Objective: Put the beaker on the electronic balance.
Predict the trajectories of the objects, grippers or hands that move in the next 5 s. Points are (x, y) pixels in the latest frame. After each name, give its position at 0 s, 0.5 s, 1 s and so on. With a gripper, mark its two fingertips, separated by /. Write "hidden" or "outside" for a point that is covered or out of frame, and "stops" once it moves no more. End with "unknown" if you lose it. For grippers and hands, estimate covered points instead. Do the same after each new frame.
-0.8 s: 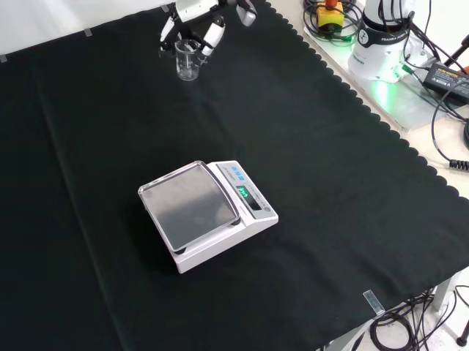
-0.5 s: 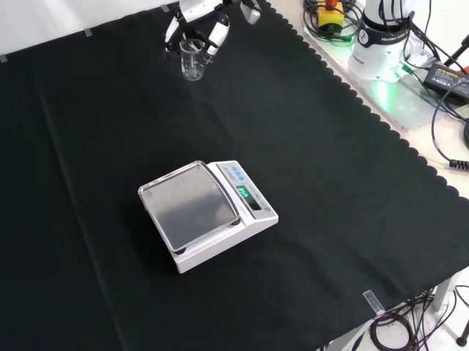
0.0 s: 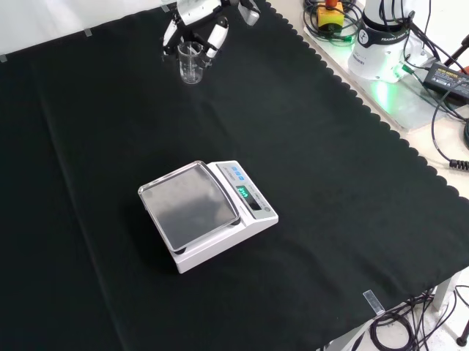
clear glass beaker: (191, 63) (183, 83) (175, 102) (178, 126) (179, 147) (179, 159) (179, 174) (182, 181) (188, 192) (190, 195) (193, 197)
black and white robot gripper: (170, 59)/(203, 65) (162, 81)/(197, 84) (155, 102)/(191, 104) (157, 129)/(194, 127) (158, 153)/(196, 148) (158, 167)/(197, 162) (158, 181)/(195, 176) (161, 188)/(198, 183) (167, 200)/(204, 195) (170, 205)/(206, 199) (172, 208)/(207, 202)

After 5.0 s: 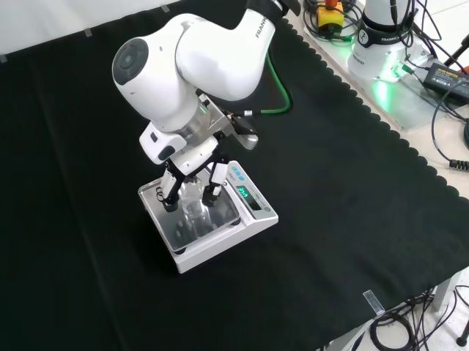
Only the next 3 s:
black and white robot gripper: (172, 208)/(207, 202) (169, 203)/(204, 198) (171, 206)/(205, 202) (171, 205)/(205, 202) (166, 204)/(211, 204) (160, 190)/(211, 193) (157, 180)/(210, 184)

